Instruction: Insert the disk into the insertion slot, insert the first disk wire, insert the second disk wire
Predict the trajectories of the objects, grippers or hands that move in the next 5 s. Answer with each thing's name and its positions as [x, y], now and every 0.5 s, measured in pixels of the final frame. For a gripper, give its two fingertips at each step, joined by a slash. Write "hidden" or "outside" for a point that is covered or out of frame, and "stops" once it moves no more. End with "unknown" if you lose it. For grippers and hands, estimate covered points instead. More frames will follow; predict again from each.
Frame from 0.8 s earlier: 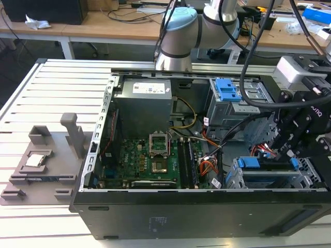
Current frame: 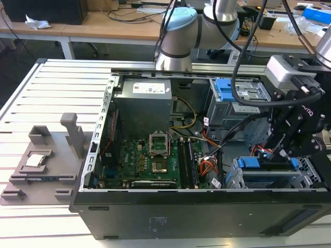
gripper: [271, 146]/[277, 156] [263, 146]/[270, 157] [262, 147]/[268, 156] [262, 150]/[269, 160] [262, 152]/[269, 161] [262, 152]/[268, 161] [264, 155]/[266, 157] [264, 155]/[266, 157] [264, 150]/[265, 152] [264, 150]/[265, 152] [270, 153]/[271, 156]

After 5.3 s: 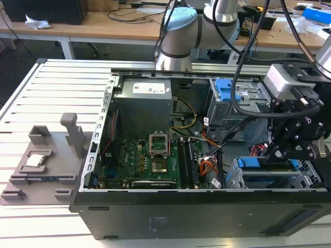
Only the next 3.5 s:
gripper: [271, 153]/[272, 156] [273, 153]/[274, 155] [272, 153]/[273, 156] [272, 153]/[274, 155] [272, 153]/[273, 155] [270, 155]/[272, 157] [269, 154]/[272, 159] [275, 146]/[278, 151]

